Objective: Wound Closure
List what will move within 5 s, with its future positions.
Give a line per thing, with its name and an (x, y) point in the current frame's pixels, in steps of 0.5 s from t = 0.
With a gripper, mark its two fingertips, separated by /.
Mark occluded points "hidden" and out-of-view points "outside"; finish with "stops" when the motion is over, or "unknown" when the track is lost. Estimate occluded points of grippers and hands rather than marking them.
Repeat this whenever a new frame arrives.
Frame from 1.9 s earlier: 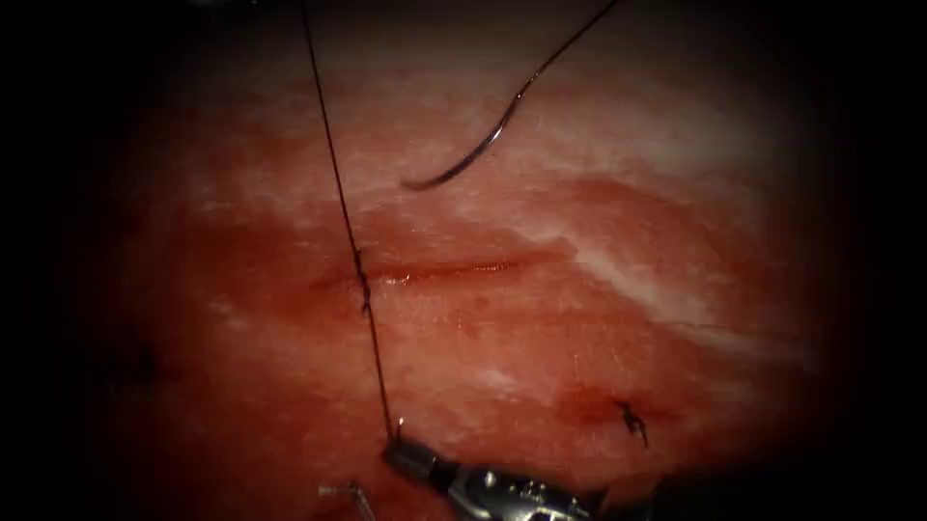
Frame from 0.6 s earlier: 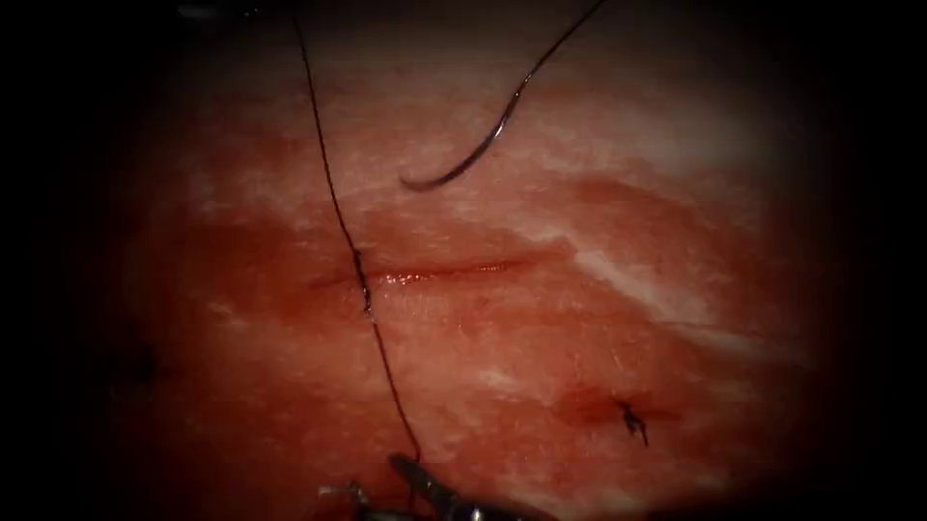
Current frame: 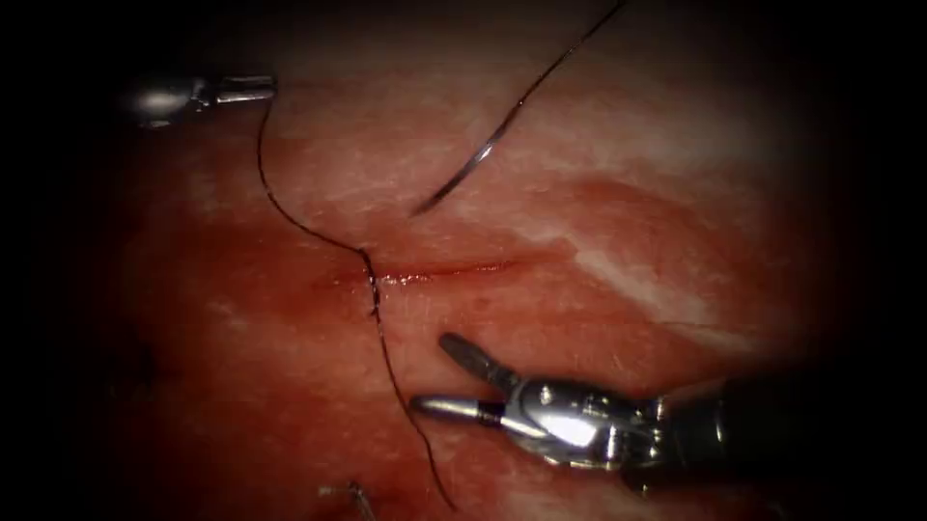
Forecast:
black suture thread: (369, 271) (372, 285) (377, 297) (377, 297) (377, 303) (377, 303) (377, 300) (380, 294) (380, 297) (381, 300) (384, 307)
left gripper: (275, 81)/(275, 94) (277, 168)/(277, 183) (293, 271)/(293, 287) (317, 316)/(314, 334) (344, 355)/(341, 372) (357, 365)/(355, 380) (351, 345)/(350, 360) (342, 310)/(340, 325) (341, 298)/(340, 313) stops
right gripper: (442, 339)/(411, 404) (388, 294)/(363, 358) (312, 248)/(299, 301) (287, 278)/(288, 287) (264, 275)/(265, 284) (258, 259)/(260, 269) (269, 255)/(272, 265) (294, 264)/(303, 277) (314, 280)/(349, 311) (329, 302)/(383, 344) (343, 338)/(402, 375)

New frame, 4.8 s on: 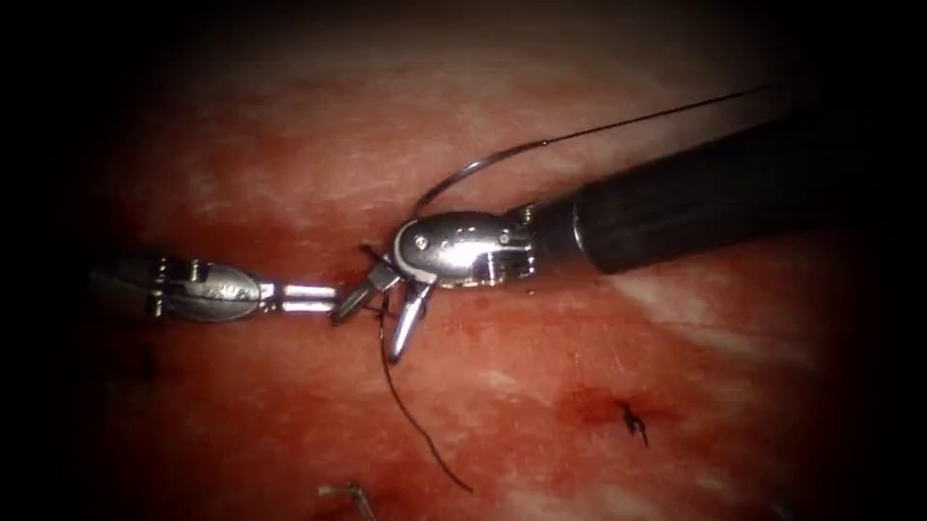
black suture thread: (382, 304) (386, 313) (390, 321) (389, 324) (387, 329) (387, 331) (387, 331) (385, 331) (383, 328) (379, 312) (373, 309)
left gripper: (339, 292)/(339, 307) (337, 298)/(337, 312) (336, 304)/(335, 317) (334, 307)/(334, 320) (330, 307)/(329, 320) (326, 308)/(325, 321) (324, 310)/(323, 324) (320, 310)/(319, 323) (318, 315)/(316, 328) (318, 347)/(316, 360) (313, 411)/(311, 425)
right gripper: (335, 320)/(392, 362) (355, 365)/(416, 394) (375, 410)/(440, 427) (371, 424)/(435, 441) (388, 434)/(419, 442) (384, 438)/(415, 445) (356, 437)/(423, 454) (372, 442)/(407, 451) (381, 432)/(391, 436) (369, 367)/(380, 373) (365, 306)/(376, 313)

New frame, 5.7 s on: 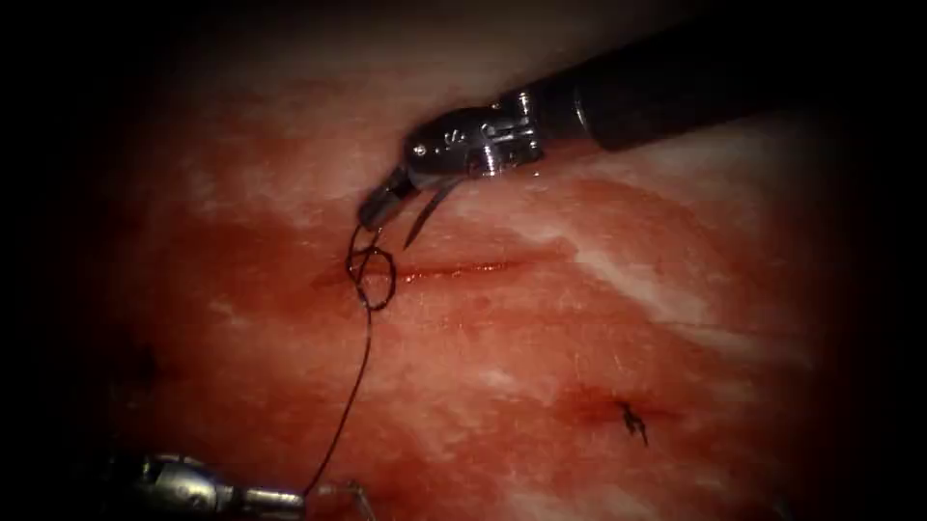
curved suture needle: (450, 184) (454, 180) (456, 177) (457, 172) (457, 170) (459, 169) (463, 167) (468, 165) (471, 163) stops
black suture thread: (366, 305) (362, 295) (360, 289) (362, 288) (362, 286) (367, 273) (376, 253) (385, 234) (385, 223) (379, 218) (373, 212)
left gripper: (306, 501)/(303, 515) outside outside outside outside outside outside (293, 181)/(293, 197) (301, 189)/(301, 204) (314, 202)/(314, 216) (328, 215)/(328, 228)
right gripper: (359, 220)/(369, 229) (355, 169)/(363, 180) (352, 137)/(358, 149) (354, 126)/(360, 139) (357, 120)/(362, 132) (356, 136)/(361, 158) (353, 162)/(357, 202) (350, 188)/(352, 246) (347, 188)/(340, 248) (342, 170)/(323, 223) (338, 153)/(306, 198)

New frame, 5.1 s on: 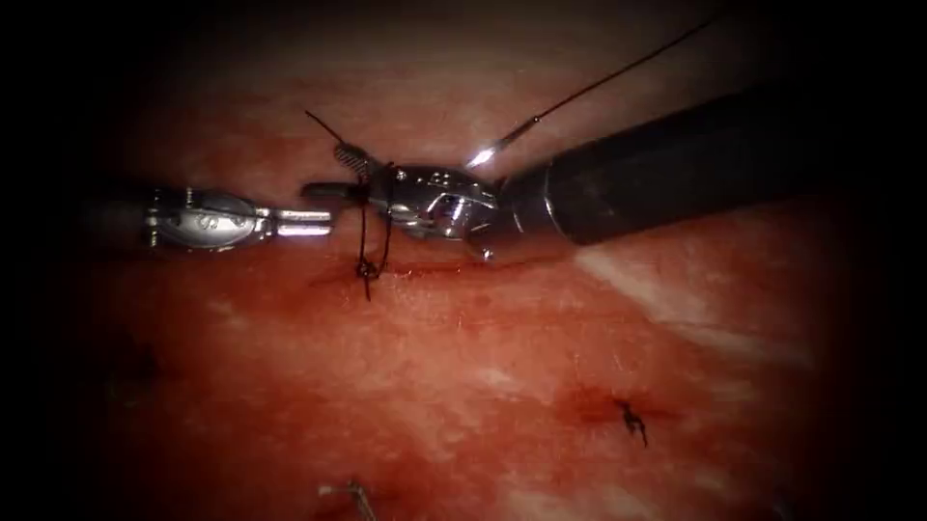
black suture thread: (372, 211) (370, 205) (368, 200) (368, 200) (358, 213) (350, 234) (352, 241) (351, 237) (354, 247) (354, 249) (354, 260)
left gripper: (330, 217)/(330, 230) (331, 195)/(331, 207) (328, 182)/(328, 194) (318, 174)/(318, 185) (302, 130)/(302, 140) (305, 91)/(305, 102) (310, 76)/(310, 86) (315, 57)/(315, 67) (313, 57)/(313, 67) (298, 39)/(298, 49) (291, 29)/(291, 39)
right gripper: (338, 149)/(303, 192) (351, 139)/(311, 176) (351, 134)/(320, 160) (337, 145)/(331, 155) (346, 199)/(340, 211) (357, 291)/(348, 305) (372, 345)/(364, 359) (380, 357)/(371, 372) (386, 394)/(376, 409) (381, 405)/(364, 426) (405, 370)/(371, 418)

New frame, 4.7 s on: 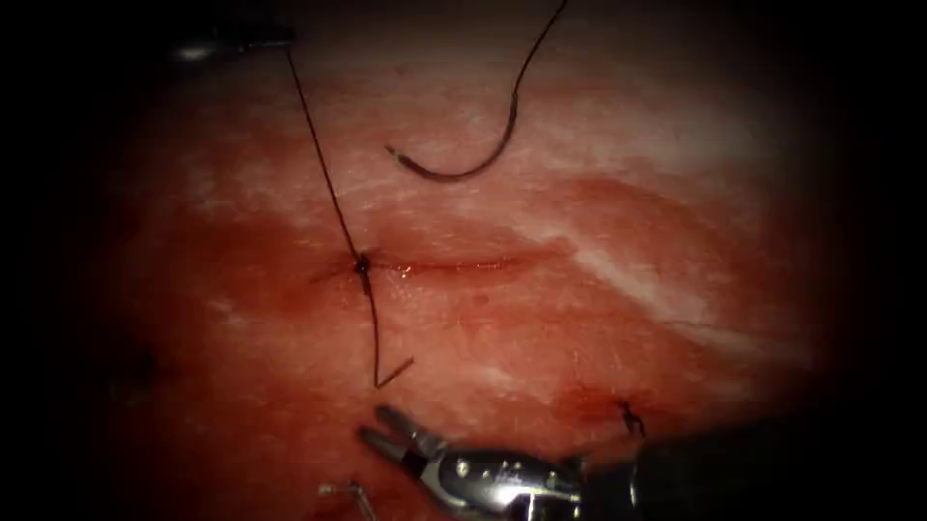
curved suture needle: (469, 169) (479, 172) (500, 177) (498, 179) (498, 181) (498, 184) (500, 178) (490, 171) (450, 165) (448, 198) (448, 198)
black suture thread: (355, 250) (353, 266) (358, 269) (358, 269) (364, 274) (364, 278) (375, 266) (407, 253) (407, 271) (382, 340) (382, 340)
left gripper: (293, 32)/(293, 42) (290, 28)/(290, 38) (285, 4)/(285, 14) (298, 20)/(298, 32) (311, 35)/(311, 49) (319, 43)/(319, 59) (317, 39)/(317, 54) (384, 15)/(384, 29) (396, 30)/(398, 55) (327, 56)/(335, 145) (364, 218)/(368, 330)
right gripper: (380, 410)/(359, 433) (422, 344)/(380, 408) (453, 216)/(416, 281) (339, 205)/(309, 266) (322, 197)/(290, 255) (307, 217)/(284, 271) (385, 178)/(356, 237) (544, 190)/(516, 247) (582, 205)/(552, 260) (563, 216)/(532, 271) (559, 223)/(527, 277)

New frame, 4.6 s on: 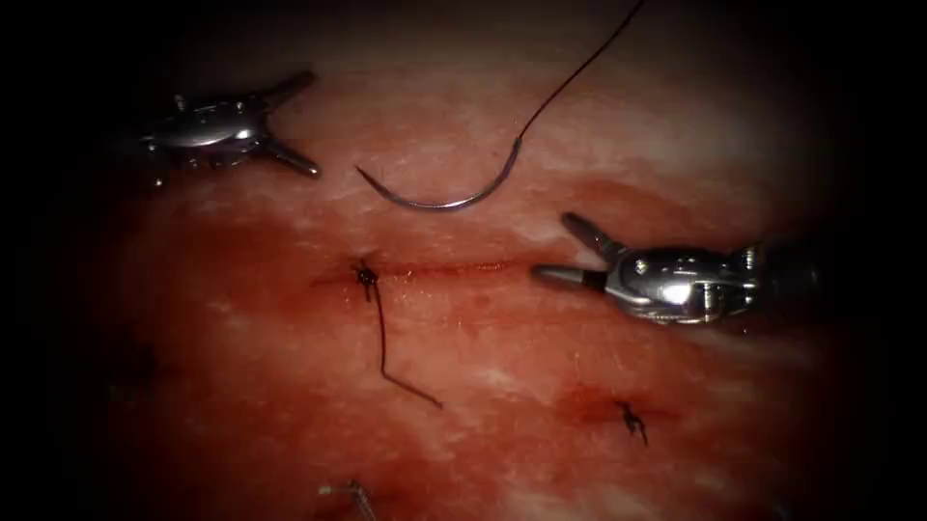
black suture thread: (382, 340) (382, 340) (382, 340) (382, 340) (375, 327) (376, 327) (377, 328) (374, 330) (364, 327) (342, 316) (337, 311)
left gripper: (314, 75)/(319, 174) (377, 253)/(381, 369) (439, 370)/(440, 467) (453, 379)/(455, 440) (427, 362)/(427, 378) (428, 365)/(428, 380) (431, 367)/(431, 382) (430, 369)/(430, 385) (401, 366)/(401, 382) (333, 355)/(333, 371) (315, 348)/(315, 364)
right gripper: (563, 217)/(532, 272) (558, 224)/(526, 278) (555, 227)/(523, 282) (545, 230)/(511, 285) (490, 245)/(466, 313) (399, 264)/(383, 332) (329, 272)/(319, 340) (314, 284)/(309, 328) (335, 289)/(330, 325) (400, 275)/(388, 335) (373, 268)/(361, 337)

